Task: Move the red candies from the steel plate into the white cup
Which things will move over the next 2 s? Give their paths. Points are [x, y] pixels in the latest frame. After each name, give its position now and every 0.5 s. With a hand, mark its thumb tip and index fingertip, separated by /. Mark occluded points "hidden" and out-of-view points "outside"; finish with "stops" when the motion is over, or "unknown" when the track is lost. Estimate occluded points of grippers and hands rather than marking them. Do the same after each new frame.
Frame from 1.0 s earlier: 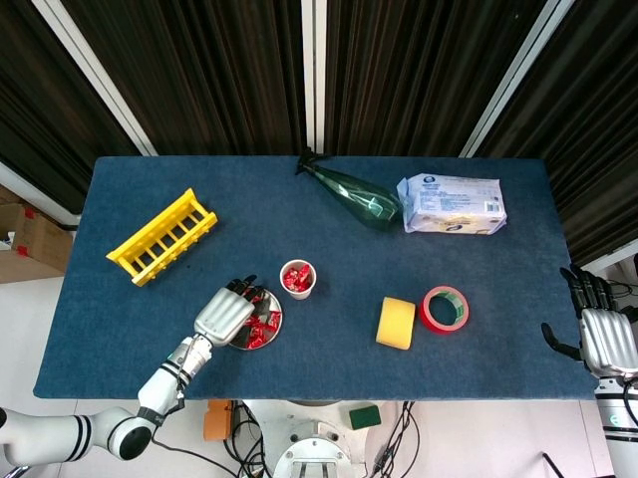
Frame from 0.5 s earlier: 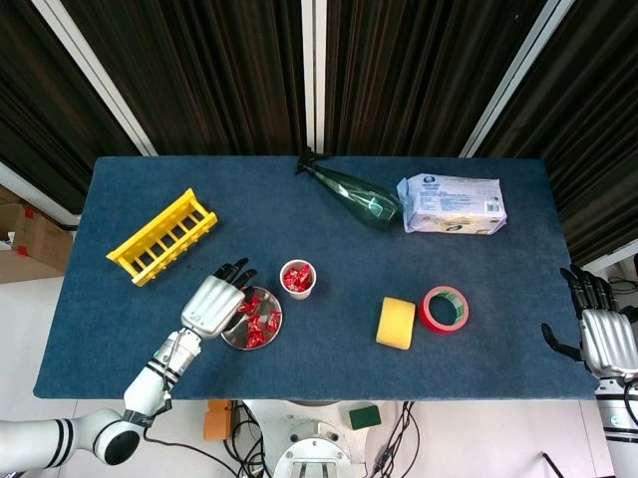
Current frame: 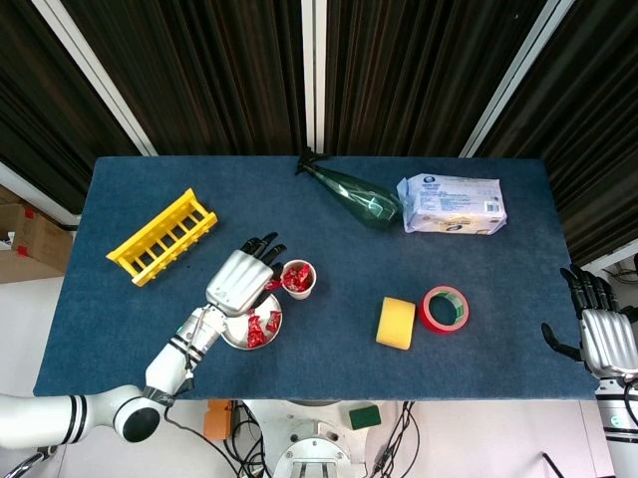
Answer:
red wrapped candy: [273, 285] [289, 273] stops
left robot hand: [269, 290]/[279, 269] [285, 278]/[295, 256] [288, 278]/[299, 256] [287, 277]/[302, 252] [260, 283]/[275, 254]

